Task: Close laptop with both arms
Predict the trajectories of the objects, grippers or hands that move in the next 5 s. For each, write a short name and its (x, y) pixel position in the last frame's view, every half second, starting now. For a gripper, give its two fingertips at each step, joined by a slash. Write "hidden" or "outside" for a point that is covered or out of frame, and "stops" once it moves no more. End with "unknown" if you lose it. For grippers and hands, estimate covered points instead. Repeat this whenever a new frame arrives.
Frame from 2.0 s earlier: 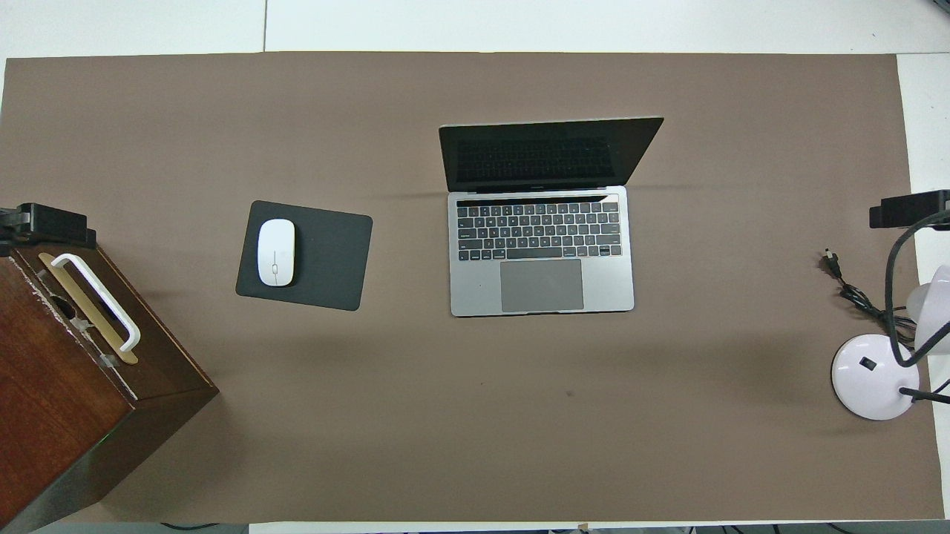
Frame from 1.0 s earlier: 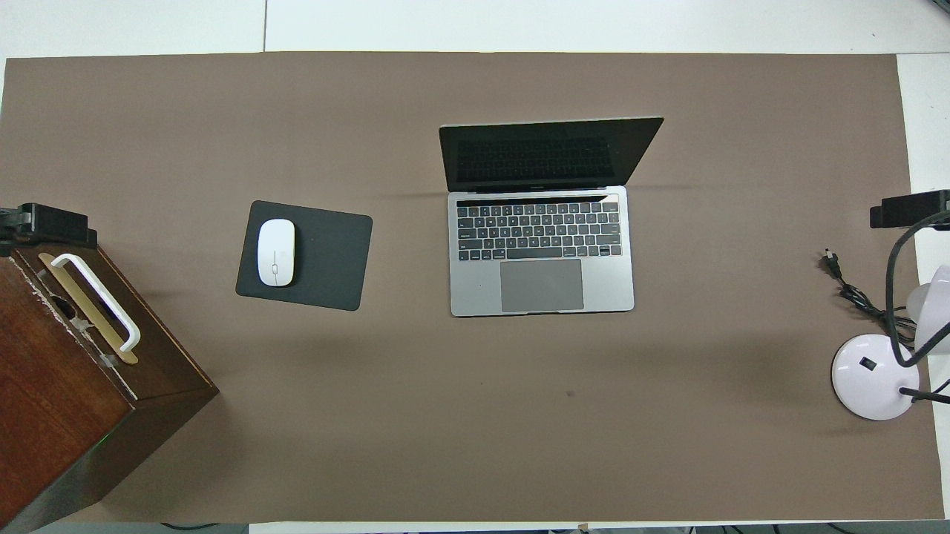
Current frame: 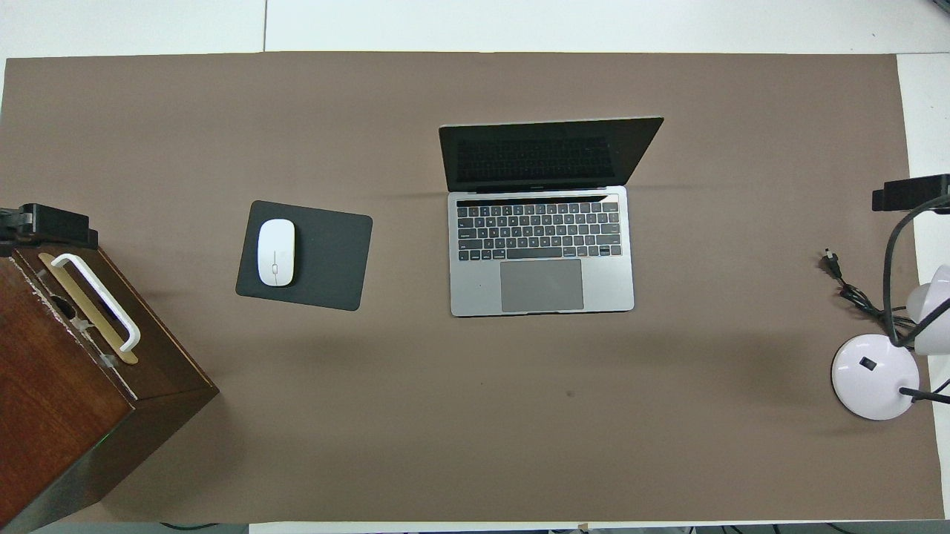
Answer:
robot's left gripper: (87, 239)/(7, 246) (85, 240)/(13, 247) (59, 244)/(54, 245) (63, 239)/(62, 239) (115, 228)/(114, 228) (195, 245)/(194, 245) (278, 264)/(277, 264) (361, 278)/(360, 278) (416, 280)/(415, 279) (434, 275)/(433, 275) (447, 275)/(447, 274)
robot's right gripper: outside/(879, 197) (943, 160)/(861, 160) (949, 124)/(868, 127) (936, 107)/(857, 110) (934, 84)/(857, 89) (901, 54)/(837, 61) (845, 52)/(835, 53) (807, 41)/(806, 41) (686, 42)/(685, 42) (649, 52)/(649, 52) (612, 60)/(612, 60)

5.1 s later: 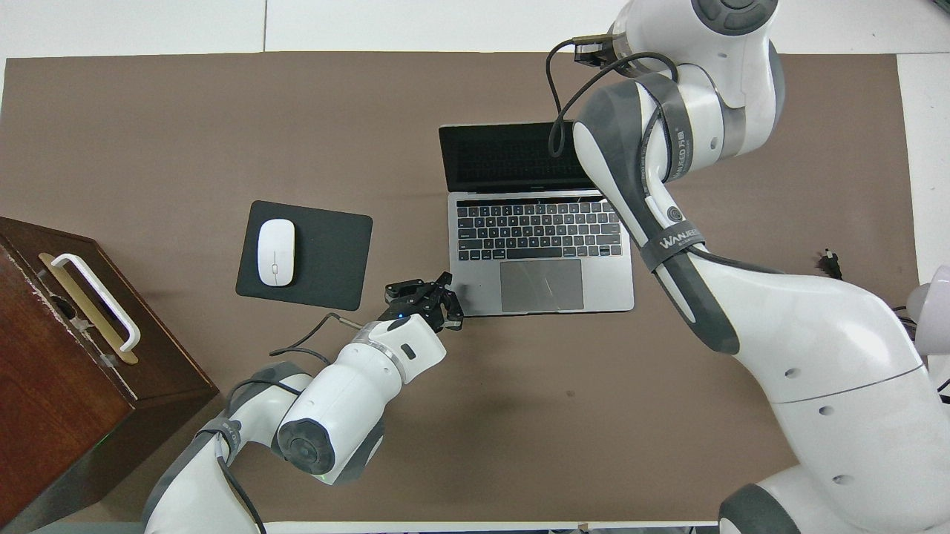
silver laptop: (545, 217) (545, 217) (545, 217) (545, 218) (545, 228) (545, 249) stops
robot's right gripper: (606, 62)/(606, 62) (560, 79)/(560, 79) (544, 89)/(543, 89) (533, 119)/(533, 119) (531, 155)/(531, 155) (540, 179)/(539, 179) (541, 219)/(541, 219) (541, 228)/(540, 228) stops

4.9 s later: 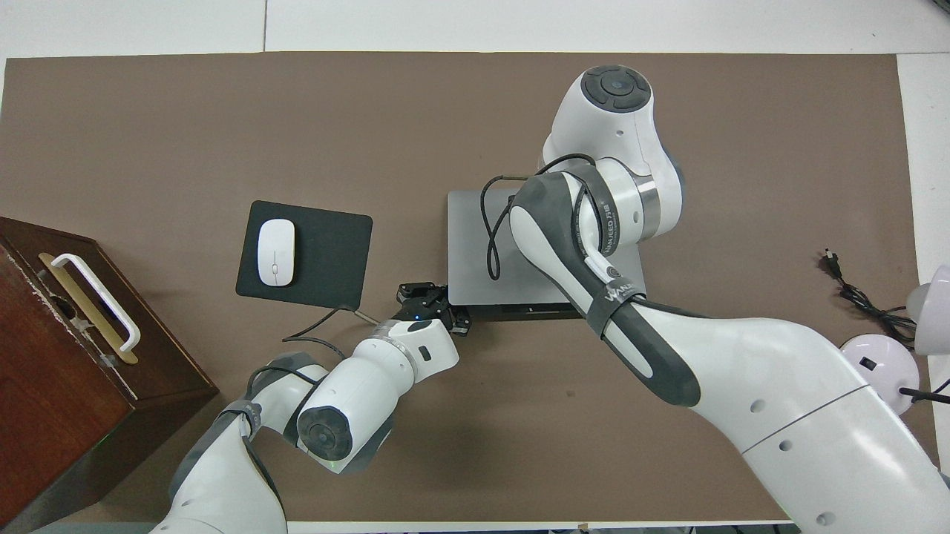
robot's left gripper: (457, 281)/(457, 281) (457, 281)/(457, 281) (457, 281)/(457, 281) (457, 281)/(457, 281) (452, 285)/(452, 285) (434, 299)/(433, 299) (401, 321)/(400, 321) (369, 306)/(369, 306) (291, 296)/(269, 292) (248, 278)/(177, 273) (170, 251)/(94, 256)
robot's right gripper: (539, 232)/(539, 232) (578, 203)/(577, 203) (688, 165)/(685, 164) (830, 151)/(766, 156) outside/(875, 200) (911, 216)/(828, 224) (854, 221)/(769, 235) (887, 220)/(798, 231) (889, 234)/(801, 244) (904, 239)/(817, 246) (903, 242)/(816, 248)

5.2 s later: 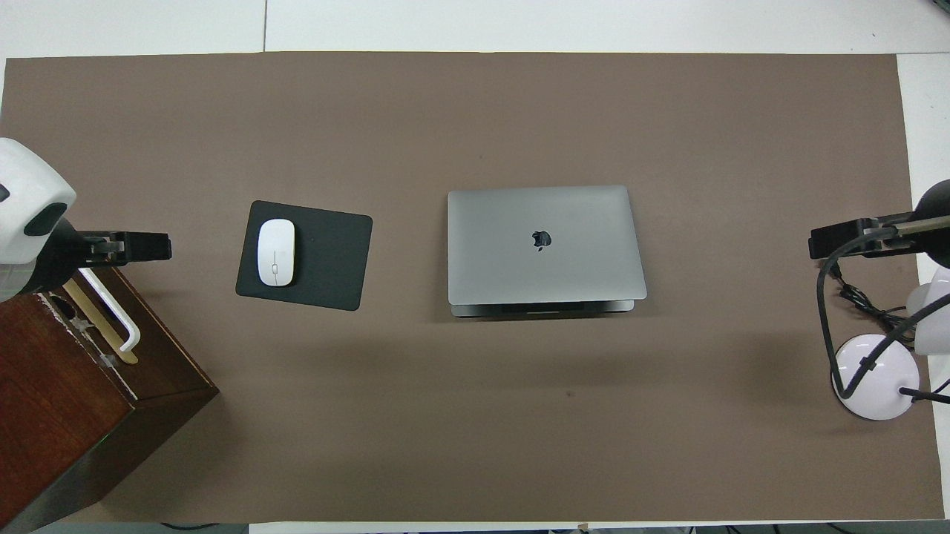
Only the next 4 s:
robot's left gripper: (150, 240)/(72, 247) (88, 219)/(3, 232) (74, 228)/outside (96, 227)/(19, 235) (96, 218)/(19, 225) (95, 226)/(18, 233) stops
robot's right gripper: (902, 242)/(815, 248) (902, 245)/(815, 251) (905, 245)/(818, 251) (914, 246)/(827, 251) (916, 246)/(829, 251) (917, 246)/(830, 251) (931, 245)/(843, 252) (930, 246)/(843, 252) unknown

